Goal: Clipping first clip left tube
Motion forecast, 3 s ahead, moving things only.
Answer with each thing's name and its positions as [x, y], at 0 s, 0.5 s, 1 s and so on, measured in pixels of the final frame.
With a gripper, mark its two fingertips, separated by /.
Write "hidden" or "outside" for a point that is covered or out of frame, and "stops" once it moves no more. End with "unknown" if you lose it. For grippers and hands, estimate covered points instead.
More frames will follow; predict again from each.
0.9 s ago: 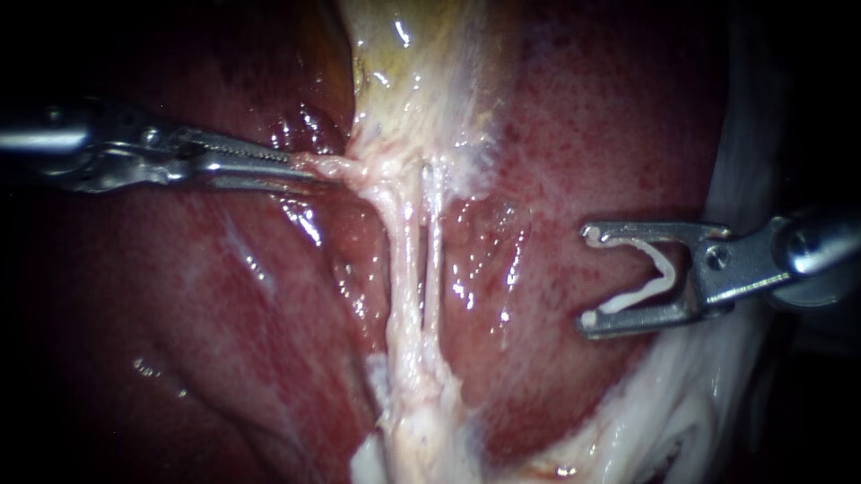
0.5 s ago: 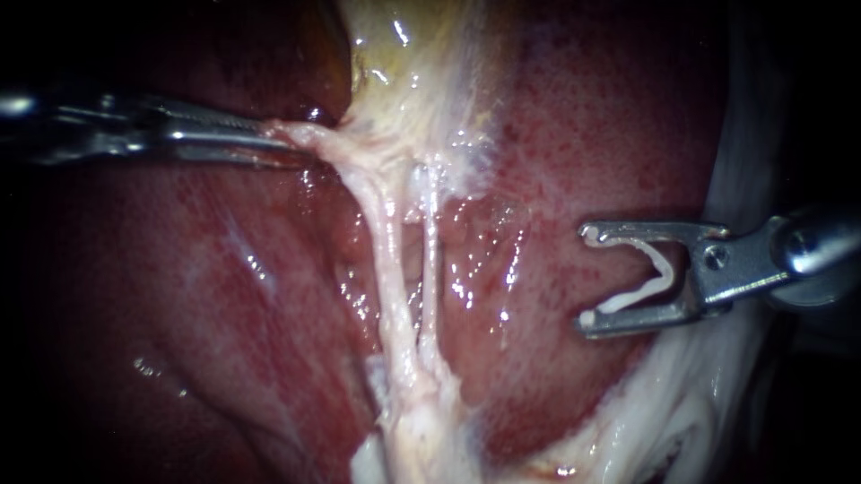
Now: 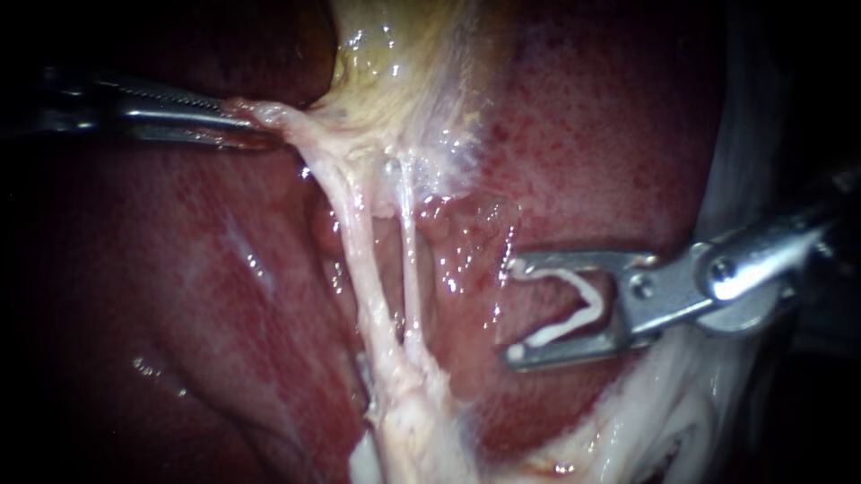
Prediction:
white surgical clip: [560, 308] [469, 327] [438, 346] [402, 360] [381, 374] [373, 393] [369, 405]
gallbladder with pale tubes: [397, 145] [397, 145] [397, 145] [397, 145] [394, 148] [390, 156] [387, 161]
right gripper: [510, 265]/[504, 358] [422, 288]/[414, 376] [397, 311]/[387, 390] [356, 327]/[355, 403] [330, 341]/[328, 419] [319, 373]/[319, 431] [313, 394]/[316, 437]

